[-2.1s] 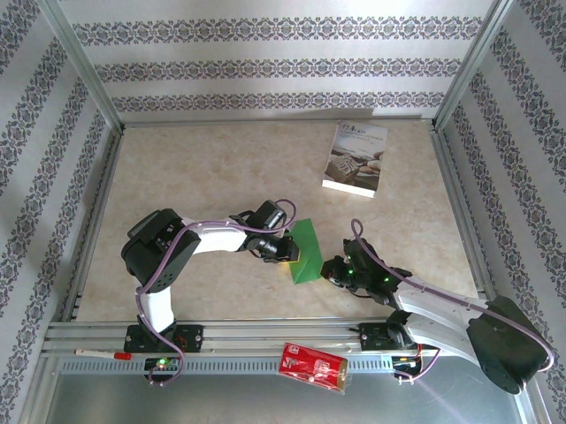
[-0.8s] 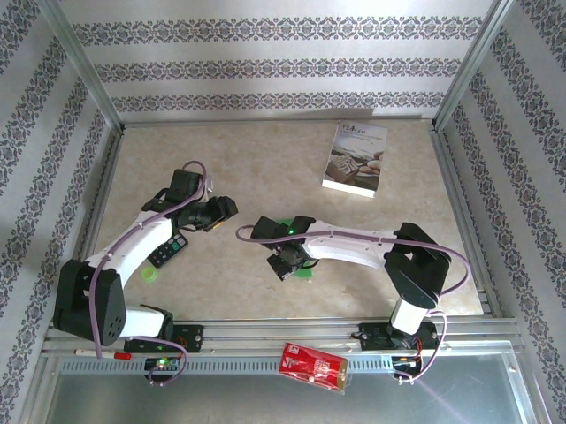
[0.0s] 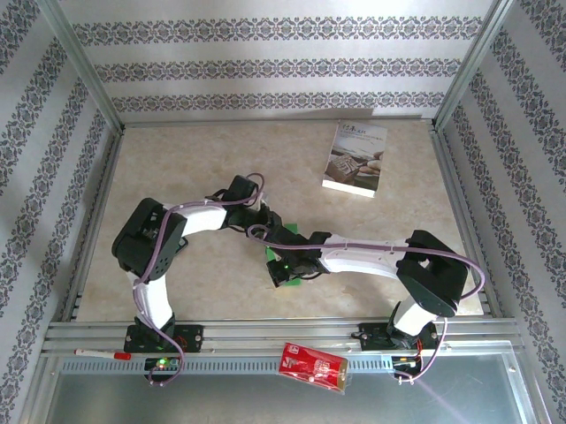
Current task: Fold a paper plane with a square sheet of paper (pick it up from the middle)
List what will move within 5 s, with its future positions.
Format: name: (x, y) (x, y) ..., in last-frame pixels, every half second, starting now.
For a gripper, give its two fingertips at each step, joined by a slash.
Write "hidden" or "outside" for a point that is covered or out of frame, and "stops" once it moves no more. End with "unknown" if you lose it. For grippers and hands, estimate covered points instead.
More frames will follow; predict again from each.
robot's right gripper: (276, 275)/(276, 275) (273, 274)/(277, 273) (277, 270)/(277, 270) (285, 257)/(286, 257) (287, 259)/(287, 258) stops

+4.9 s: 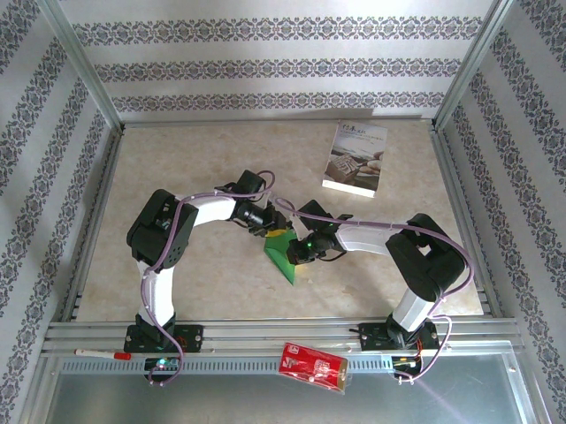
robot's left gripper: (281, 233)/(286, 231) (271, 228)/(276, 225) (269, 251)/(269, 251) (294, 273)/(294, 273) (293, 276)/(293, 276) (292, 279)/(292, 279) (293, 280)/(293, 280) (296, 291)/(296, 291) (277, 266)/(277, 266) (281, 261)/(281, 261) (277, 266)/(277, 266)

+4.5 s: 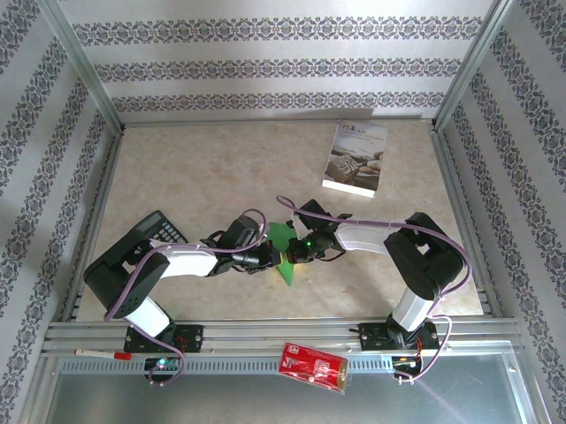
robot's left gripper: (281, 261)/(281, 261) (277, 266)/(277, 266) (279, 252)/(279, 252) (271, 254)/(271, 254) (279, 256)/(280, 256) (282, 264)/(282, 264) (276, 256)/(277, 256) (268, 254)/(269, 254) (267, 249)/(268, 248) (272, 253)/(273, 253) (272, 254)/(273, 253)

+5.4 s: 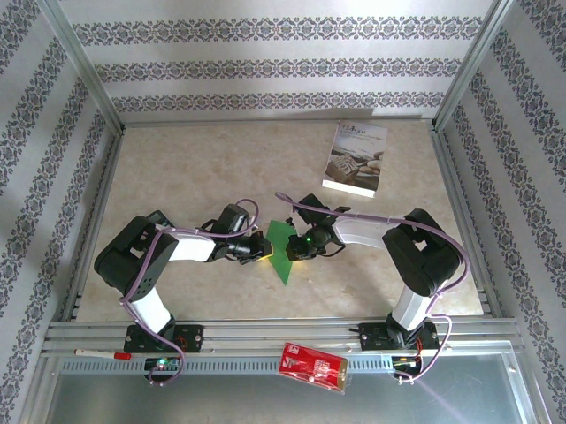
robot's left gripper: (272, 254)/(273, 254) (272, 254)/(273, 253) (278, 256)/(281, 255) (285, 267)/(285, 267) (288, 273)/(288, 273) (291, 277)/(292, 276) (292, 279)/(293, 279) (295, 283)/(295, 283) (287, 273)/(287, 273) (278, 261)/(278, 261) (276, 258)/(276, 258)

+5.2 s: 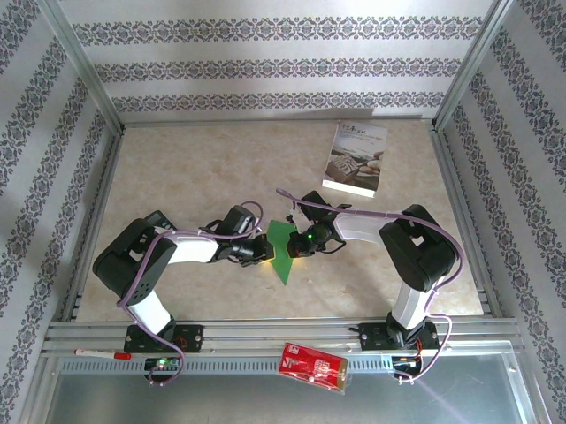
robot's left gripper: (274, 257)/(274, 256) (274, 250)/(275, 249) (274, 253)/(274, 253) (274, 253)/(274, 253) (274, 253)/(274, 253) (275, 253)/(275, 253) (275, 253)/(275, 253) (275, 248)/(278, 246) (281, 258)/(281, 258) (270, 247)/(270, 247) (259, 242)/(267, 238)
robot's right gripper: (291, 255)/(291, 255) (291, 255)/(291, 255) (294, 254)/(295, 253) (284, 259)/(285, 259) (281, 275)/(281, 275) (296, 289)/(296, 289) (284, 270)/(284, 270) (287, 273)/(287, 273) (288, 273)/(288, 273) (291, 272)/(291, 272) (296, 263)/(298, 263)

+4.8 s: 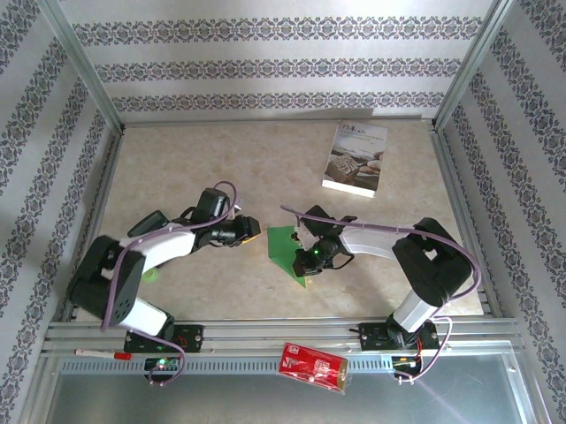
green sheet of paper: (287, 252) (287, 251) (287, 251) (287, 251) (286, 251) (286, 250) (286, 250) (287, 248) (279, 248) stops
robot's left gripper: (256, 235)/(262, 232) (262, 257)/(272, 253) (263, 264)/(276, 258) (270, 264)/(282, 258) (270, 263)/(280, 258) (272, 259)/(280, 255) (274, 249)/(282, 245) (278, 247)/(279, 247) (270, 247)/(270, 247) stops
robot's right gripper: (297, 275)/(297, 275) (298, 256)/(298, 256) (302, 258)/(302, 258) (301, 259)/(301, 259) (302, 259)/(302, 259) (302, 259)/(302, 259) (302, 258)/(302, 258) (302, 257)/(304, 257) (289, 254)/(298, 250) (280, 269)/(291, 263) (277, 269)/(289, 263)

